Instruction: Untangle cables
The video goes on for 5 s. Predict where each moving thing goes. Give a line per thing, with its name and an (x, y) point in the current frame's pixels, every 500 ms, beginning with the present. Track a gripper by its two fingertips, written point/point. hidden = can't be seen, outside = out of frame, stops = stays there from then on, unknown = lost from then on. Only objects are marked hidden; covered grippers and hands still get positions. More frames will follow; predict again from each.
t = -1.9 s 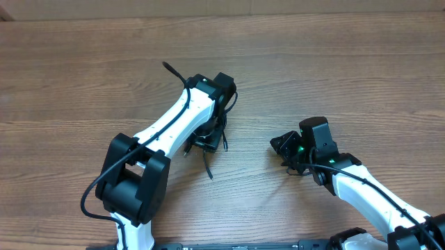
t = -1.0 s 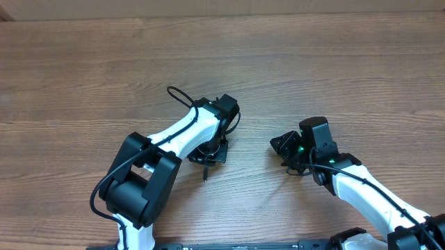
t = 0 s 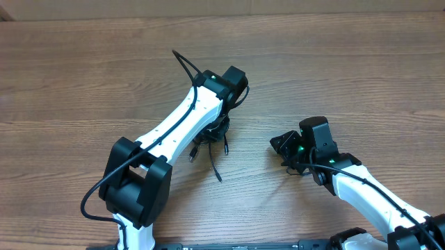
black cable bundle: (211, 135) (210, 138) (208, 140) (207, 139) (208, 137) (208, 136) (211, 137) (211, 138) (211, 138) (214, 139) (222, 139)
robot's left gripper: (194, 131)/(203, 135) (201, 152)/(213, 156) (195, 168)/(195, 168) (181, 156)/(182, 157) (181, 140)/(186, 142) (218, 122)/(227, 124) (229, 136)/(229, 136) (219, 156)/(226, 160) (223, 127)/(236, 132) (228, 135)/(228, 135) (226, 135)/(226, 135)

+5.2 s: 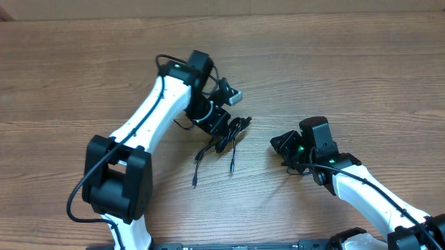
black cable bundle: (226, 139) (225, 128) (222, 125) (222, 123) (225, 122) (227, 121) (228, 120) (230, 122) (232, 124) (238, 139) (240, 149)
robot's left gripper: (227, 133)/(227, 133) (222, 122)/(222, 122) (218, 115)/(218, 115) (221, 114)/(221, 114) (222, 114)/(222, 114) (225, 111)/(225, 111) (225, 113)/(225, 113) (227, 114)/(227, 114) (235, 117)/(235, 117) (236, 111)/(236, 111) (213, 115)/(220, 115)
robot's right gripper: (273, 143)/(279, 149) (262, 143)/(267, 146) (244, 143)/(249, 145) (241, 147)/(246, 148) (230, 157)/(236, 157) (229, 156)/(232, 156) (227, 150)/(227, 150) (232, 143)/(232, 143) (237, 130)/(241, 130) (246, 136)/(257, 139) (255, 141)/(266, 150)

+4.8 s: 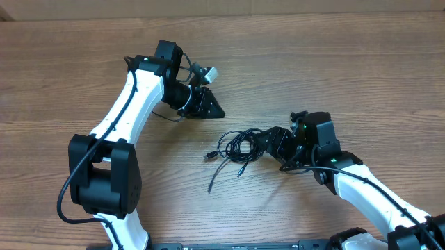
black cable bundle: (238, 149) (241, 149) (241, 148) (242, 148) (242, 145) (243, 141) (237, 140) (235, 134) (232, 131) (225, 130) (225, 130)
robot's left gripper: (219, 116)/(222, 115) (218, 123)/(231, 124) (222, 130)/(234, 132) (222, 133)/(233, 136) (227, 127)/(236, 130) (229, 132)/(229, 132) (234, 124)/(234, 124) (223, 114)/(223, 114) (227, 105)/(227, 105) (192, 113)/(207, 111) (205, 113)/(217, 113)
robot's right gripper: (255, 140)/(266, 148) (259, 142)/(271, 151) (258, 145)/(268, 156) (255, 150)/(264, 159) (255, 148)/(263, 157) (255, 147)/(263, 156) (254, 134)/(263, 143) stops

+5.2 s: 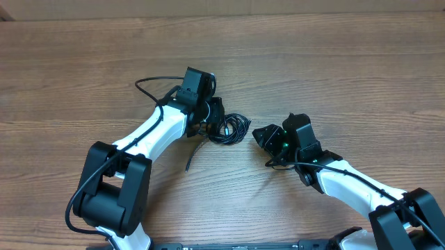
black cable bundle: (225, 130) (225, 130) (226, 131) (224, 130) (222, 129) (222, 129) (222, 129) (216, 128) (211, 128) stops
robot's left gripper: (212, 112)/(223, 110) (221, 115)/(231, 112) (230, 106)/(230, 106) (197, 102)/(200, 100) (186, 110)/(192, 105) (184, 105)/(190, 104) (180, 107)/(193, 109) (150, 113)/(163, 112) (146, 133)/(160, 128) (142, 135)/(163, 129) (191, 124)/(191, 124)

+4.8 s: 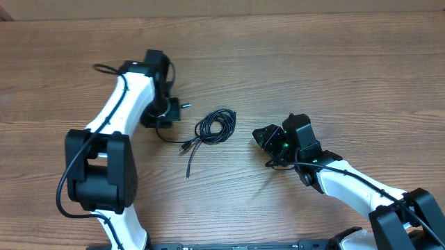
robot's left gripper: (169, 127)/(169, 127) (203, 126)/(204, 126) (186, 143)/(210, 146) (176, 147)/(203, 155) (171, 141)/(183, 146) (169, 129)/(183, 134) (193, 108)/(201, 110) (200, 116)/(209, 119) (198, 123)/(199, 123) (208, 127)/(208, 127) (218, 130)/(218, 130)
robot's right gripper: (255, 134)/(264, 144) (255, 134)/(264, 144) (255, 134)/(264, 144) (255, 134)/(264, 144) (255, 134)/(264, 144) (255, 135)/(264, 144) (255, 135)/(264, 144) (255, 135)/(264, 144) (255, 135)/(264, 144) (253, 135)/(262, 144) (255, 132)/(258, 136)

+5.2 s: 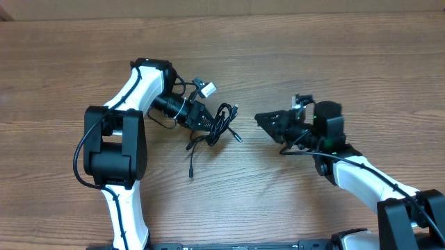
black cable bundle: (217, 128) (222, 130) (228, 131) (224, 132) (222, 134) (222, 134) (223, 134) stops
robot's left gripper: (219, 129)/(219, 129) (227, 132)/(228, 132) (230, 132)/(230, 132) (230, 132)/(230, 132) (230, 132)/(230, 132) (229, 133)/(229, 133) (231, 135)/(231, 135) stops
robot's right gripper: (257, 118)/(258, 120) (254, 115)/(254, 115) (248, 113)/(248, 113) (241, 122)/(241, 122) (234, 128)/(234, 128) (246, 118)/(246, 118) (243, 110)/(243, 110) stops

